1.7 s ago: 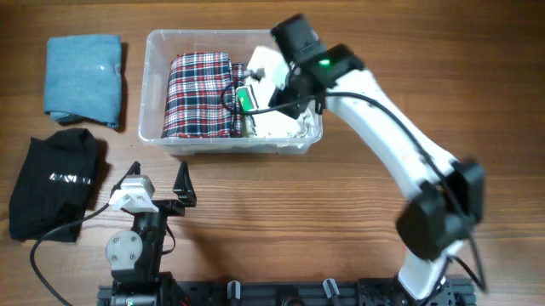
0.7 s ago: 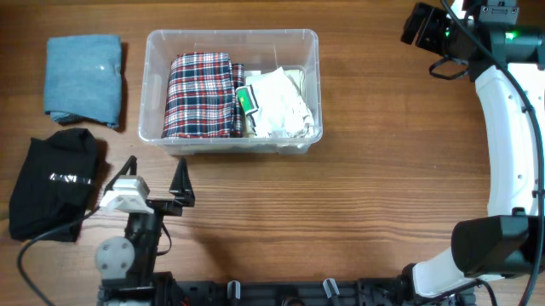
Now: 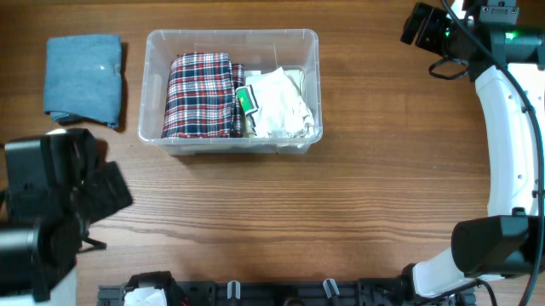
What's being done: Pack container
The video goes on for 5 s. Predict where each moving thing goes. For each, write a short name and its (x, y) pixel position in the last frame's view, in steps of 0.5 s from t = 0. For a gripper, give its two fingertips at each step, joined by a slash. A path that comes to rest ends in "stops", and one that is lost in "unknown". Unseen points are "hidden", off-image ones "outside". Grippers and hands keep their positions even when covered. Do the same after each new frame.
black folded garment: (54, 184) (54, 184) (54, 184) (51, 189) (65, 179) (93, 129) (184, 72) (259, 62) (274, 74) (272, 70) (249, 58)
robot's left gripper: (56, 199)/(121, 177) (46, 187)/(99, 165) (69, 178)/(111, 164) (51, 174)/(88, 163) (81, 182)/(83, 182) (94, 110)/(96, 109) (168, 71)/(170, 72) (248, 59)/(248, 60) (259, 75)/(260, 76) (256, 73)/(257, 74) (236, 60)/(238, 61)

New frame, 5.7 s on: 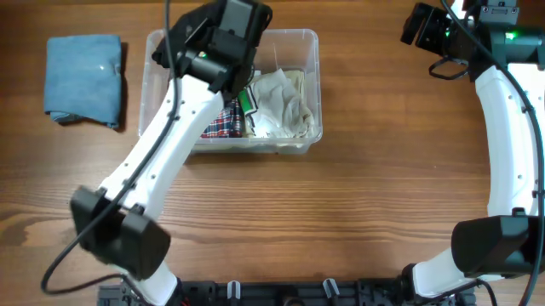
black folded garment: (209, 41) (228, 51) (277, 55) (271, 64) (267, 70) (268, 68) (270, 69) (275, 75) (270, 75) stops
robot's left gripper: (206, 40)/(207, 41) (250, 53)/(251, 54) (300, 71)/(301, 72) (289, 81)/(291, 83) (278, 86)/(278, 88) (284, 52)/(285, 94) (249, 19)/(289, 47) (274, 52)/(317, 64) (260, 73)/(298, 68) (260, 75)/(298, 70) (264, 85)/(304, 81)

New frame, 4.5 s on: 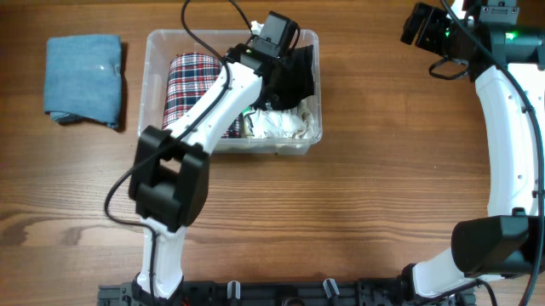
folded blue jeans: (83, 80) (83, 80) (83, 80) (83, 80) (83, 80) (83, 80) (106, 74) (135, 67) (164, 59) (198, 60) (234, 63)
robot's left gripper: (260, 75)/(298, 70) (264, 85)/(304, 81) (268, 92)/(307, 89) (160, 62)/(209, 56) (77, 80)/(121, 65) (87, 86)/(129, 83) (78, 81)/(110, 82) (71, 82)/(72, 82) (140, 54)/(142, 53) (205, 77)/(205, 76) (230, 67)/(231, 66)

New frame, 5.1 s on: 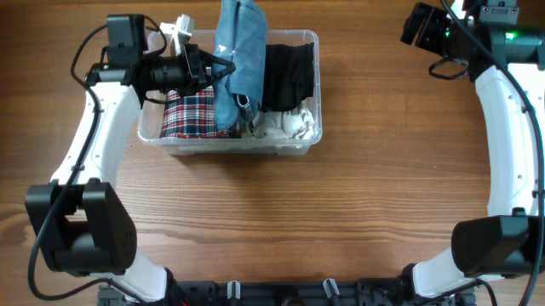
folded blue jeans: (239, 63) (197, 84) (194, 86) (193, 87) (192, 87) (192, 85) (190, 85) (190, 85) stops
robot's left gripper: (232, 70)/(233, 69) (159, 101)/(179, 86) (179, 73)/(215, 64) (193, 96)/(194, 96) (185, 100)/(192, 100) (167, 124)/(167, 124) (159, 128)/(159, 128) (176, 95)/(194, 93) (178, 22)/(195, 20) (177, 53)/(188, 51) (147, 53)/(183, 48)

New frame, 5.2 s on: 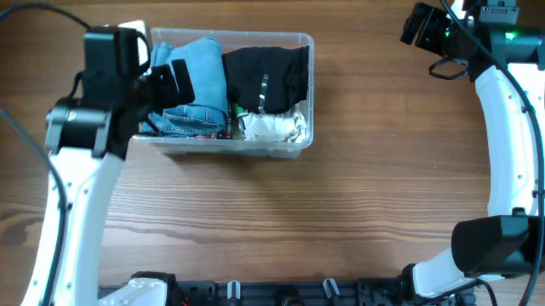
robot's left gripper: (138, 83)/(188, 76) (141, 109)/(192, 105) (96, 129)/(154, 128) (129, 152)/(177, 153) (141, 163)/(182, 159) stops
robot's right gripper: (407, 24)/(453, 38) (407, 24)/(453, 38) (407, 24)/(453, 38) (407, 24)/(453, 38) (407, 24)/(453, 38) (407, 24)/(453, 38) (402, 12)/(455, 23) (410, 105)/(474, 94) (379, 155)/(430, 143) (365, 163)/(409, 152) (377, 159)/(424, 151)

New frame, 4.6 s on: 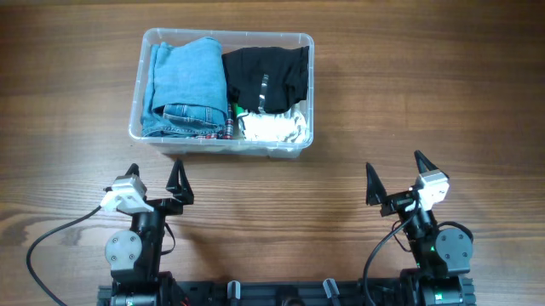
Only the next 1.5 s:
robot's right gripper: (366, 162)/(411, 151) (377, 159)/(424, 151) stops

